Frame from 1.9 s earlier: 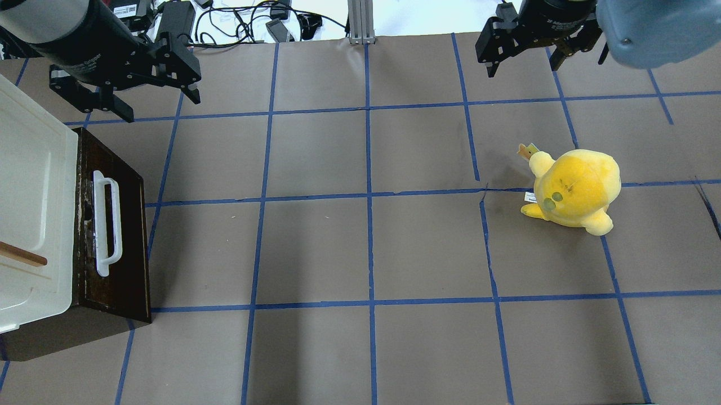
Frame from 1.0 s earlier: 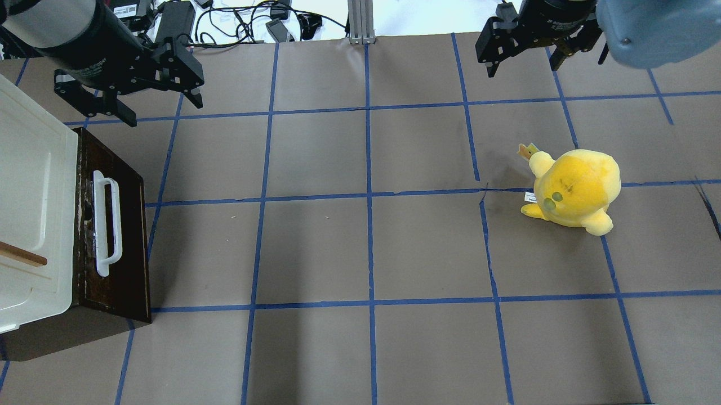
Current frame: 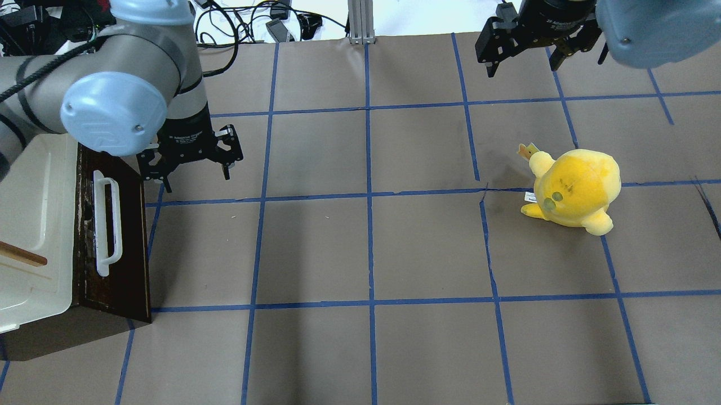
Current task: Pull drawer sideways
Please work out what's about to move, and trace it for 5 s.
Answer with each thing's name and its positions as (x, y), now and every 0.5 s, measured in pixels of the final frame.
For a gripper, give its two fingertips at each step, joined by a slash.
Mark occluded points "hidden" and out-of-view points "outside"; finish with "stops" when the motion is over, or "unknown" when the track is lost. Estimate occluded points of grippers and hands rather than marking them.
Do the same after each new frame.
robot's left gripper: (171, 199)/(221, 188) (142, 224)/(192, 226) (109, 227)/(154, 243) (104, 221)/(142, 240) (103, 220)/(133, 236) (106, 225)/(124, 234) (111, 227)/(122, 232) (107, 222)/(121, 229) (93, 220)/(113, 231) (100, 222)/(110, 228) (108, 219)/(118, 224)

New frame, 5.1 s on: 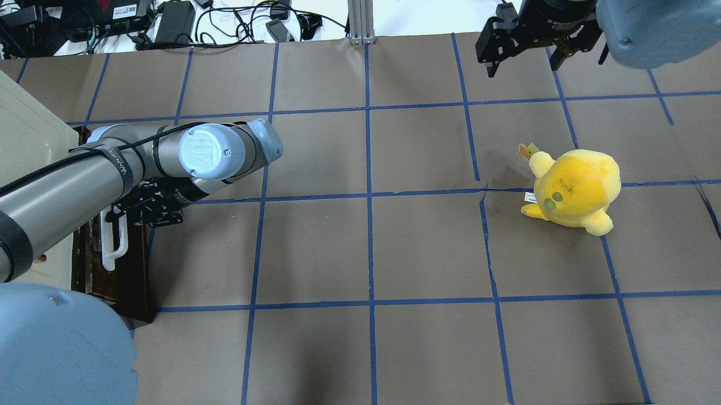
brown drawer with white handle: (99, 216) (104, 216) (108, 216) (111, 216) (115, 216) (116, 216) (116, 216) (118, 216) (120, 217) stops
robot's left gripper: (110, 218)/(120, 224) (118, 217)/(128, 223) (126, 216)/(136, 222) (134, 213)/(144, 219) (140, 212)/(149, 218) (142, 212)/(151, 218) (143, 213)/(152, 219) (145, 214)/(153, 220) (147, 213)/(155, 219) (155, 212)/(164, 219) (159, 214)/(167, 220)

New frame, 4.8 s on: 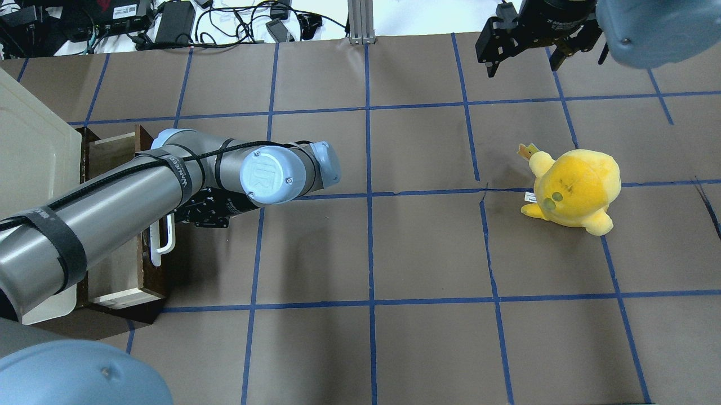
robot's left gripper: (159, 214)/(167, 220) (159, 213)/(167, 219) (158, 212)/(166, 218) (158, 213)/(166, 219) (159, 213)/(167, 219) (161, 213)/(168, 219) (149, 199)/(173, 217) (137, 167)/(177, 194) (115, 155)/(174, 176) (129, 170)/(199, 168) (139, 149)/(205, 136)

